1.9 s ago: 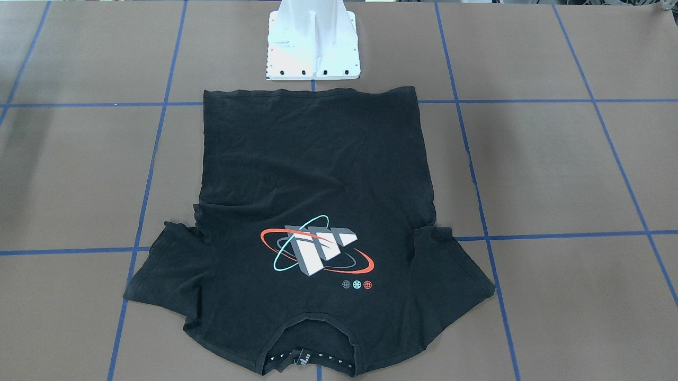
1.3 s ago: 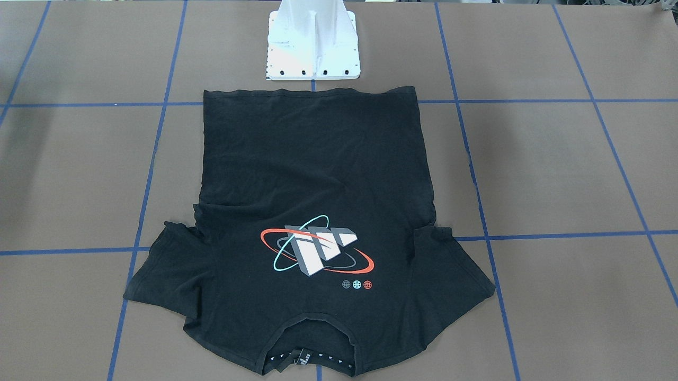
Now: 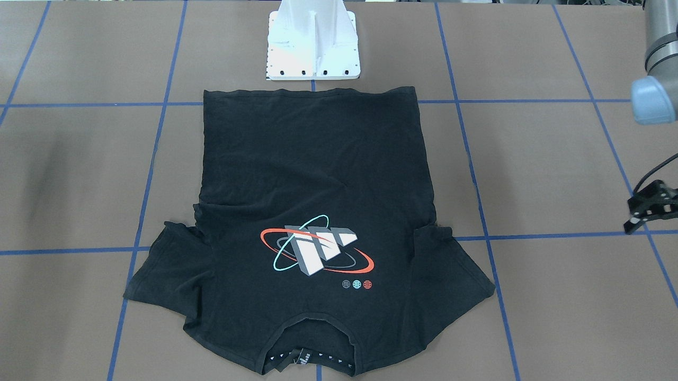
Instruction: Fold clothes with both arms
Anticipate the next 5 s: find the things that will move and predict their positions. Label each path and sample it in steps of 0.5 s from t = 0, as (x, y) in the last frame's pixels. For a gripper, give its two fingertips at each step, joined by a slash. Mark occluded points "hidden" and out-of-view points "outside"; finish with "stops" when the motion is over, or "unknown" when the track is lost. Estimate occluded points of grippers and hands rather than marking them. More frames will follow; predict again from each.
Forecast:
robot's left gripper: outside/(629, 229) (624, 258)/(580, 246) (618, 265)/(573, 252) (617, 268)/(572, 255) (617, 276)/(574, 264) stops
robot's right gripper: outside (27, 267)/outside (99, 291)/(57, 301) (127, 288)/(88, 299) (135, 287)/(99, 296) (145, 287)/(110, 297) (150, 287)/(117, 296) (150, 292)/(130, 297) (146, 298)/(145, 299) (174, 284)/(172, 285) (239, 268)/(238, 268)

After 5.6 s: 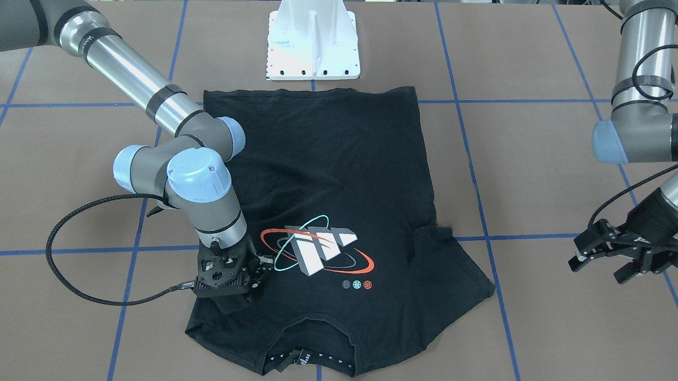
robot's left gripper: (615, 278)/(572, 267) (579, 291)/(537, 281) (532, 302)/(495, 295) (507, 297)/(477, 291) (500, 294)/(475, 289) (498, 292)/(476, 288) (489, 290)/(483, 289) (479, 285)/(479, 285) (445, 271)/(445, 271) (378, 291)/(378, 291) (356, 290)/(352, 290)
robot's right gripper: (252, 291)/(250, 291) (287, 282)/(258, 284) (303, 269)/(260, 271) (296, 266)/(253, 268) (273, 246)/(231, 248) (271, 242)/(229, 244) (268, 243)/(226, 245) (265, 246)/(222, 247) (262, 246)/(220, 248) (261, 244)/(218, 246) (255, 244)/(213, 246)

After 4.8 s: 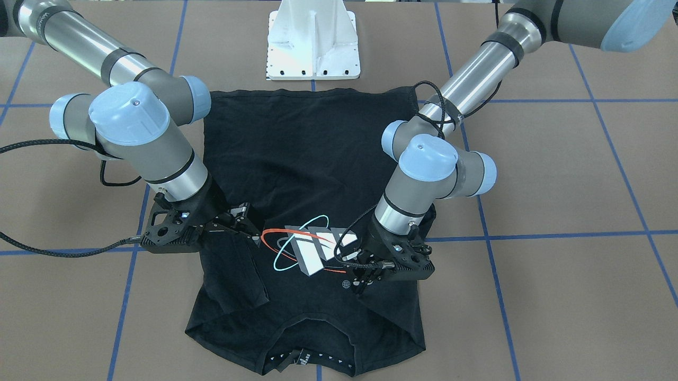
robot's left gripper: (357, 291)/(356, 291) (361, 282)/(338, 281) (392, 224)/(358, 216) (427, 178)/(396, 168) (436, 156)/(405, 142) (441, 149)/(414, 132) (451, 141)/(426, 124) (454, 140)/(428, 124) stops
robot's right gripper: (257, 244)/(214, 246) (255, 241)/(213, 243) (224, 183)/(184, 185) (179, 140)/(144, 142) (172, 121)/(144, 125) (188, 108)/(161, 112) (197, 92)/(172, 97) (213, 87)/(188, 93) (223, 89)/(199, 94) stops

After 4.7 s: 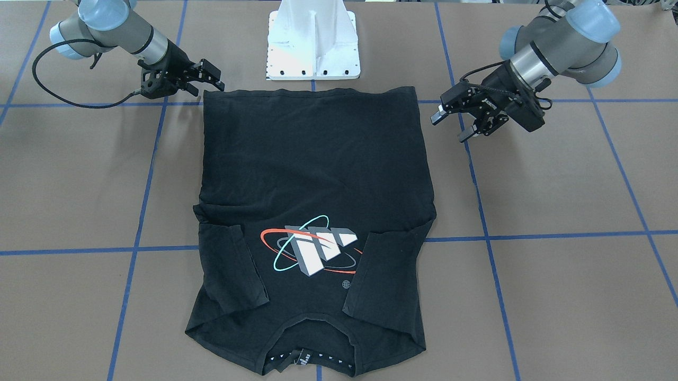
robot's left gripper: (457, 140)/(432, 123) (457, 140)/(432, 123) (457, 140)/(432, 124) (457, 140)/(432, 124) (458, 139)/(433, 123) (437, 116)/(416, 102) (420, 101)/(400, 90) (412, 92)/(393, 84) stops
robot's right gripper: (222, 91)/(198, 96) (222, 93)/(200, 97) (220, 94)/(205, 97) (216, 95)/(209, 96) (213, 96)/(212, 96) (215, 94)/(214, 94) (218, 90)/(217, 90) stops

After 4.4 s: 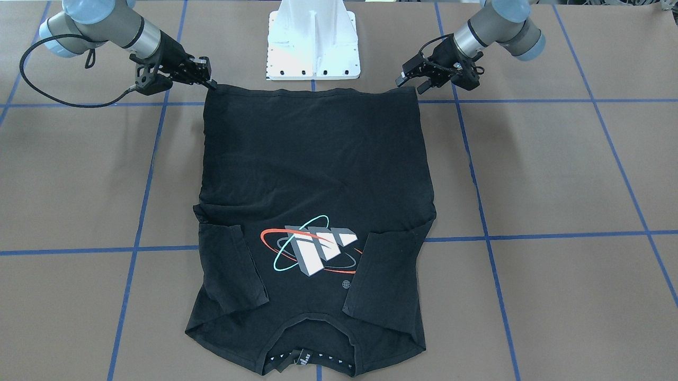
black printed T-shirt: (312, 225) (312, 225) (312, 225) (312, 224) (312, 224) (313, 218) (314, 211) (311, 177) (314, 151) (319, 130) (319, 128)
robot's left gripper: (416, 93)/(396, 85) (415, 93)/(396, 85) (412, 93)/(395, 87) (409, 93)/(395, 88) (402, 91)/(399, 90) (402, 89)/(402, 88) (411, 65)/(410, 65) (410, 32)/(409, 32) (411, 1)/(411, 1) outside outside
robot's right gripper: (215, 88)/(214, 88) (214, 87)/(213, 88) (211, 88)/(210, 88) (210, 88)/(209, 88) (210, 88)/(209, 89) (209, 89)/(208, 89) (197, 82)/(197, 82) (182, 51)/(181, 51) (175, 27)/(175, 27) (177, 13)/(176, 14) (181, 12)/(180, 13)

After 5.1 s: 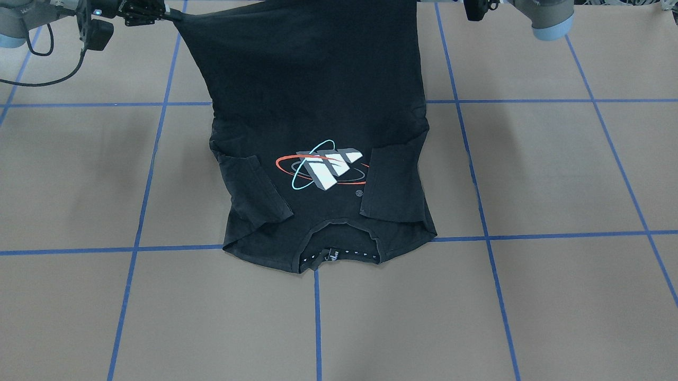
black printed T-shirt: (319, 128) (321, 146) (322, 164) (324, 182) (324, 186) (324, 188) (324, 191) (323, 192) stops
robot's left gripper: outside (403, 19)/(403, 19) (422, 77)/(422, 77) (443, 115)/(443, 115) (444, 147)/(443, 147) (444, 177)/(444, 177) (453, 199)/(452, 199) (450, 212)/(450, 212) (462, 216)/(462, 216) (467, 218)/(467, 218) (468, 219)/(468, 219)
robot's right gripper: (180, 18)/(180, 18) (182, 44)/(182, 45) (181, 76)/(180, 77) (189, 128)/(189, 128) (183, 163)/(183, 163) (182, 187)/(182, 187) (189, 211)/(189, 211) (188, 225)/(187, 225) (183, 230)/(183, 230) stops

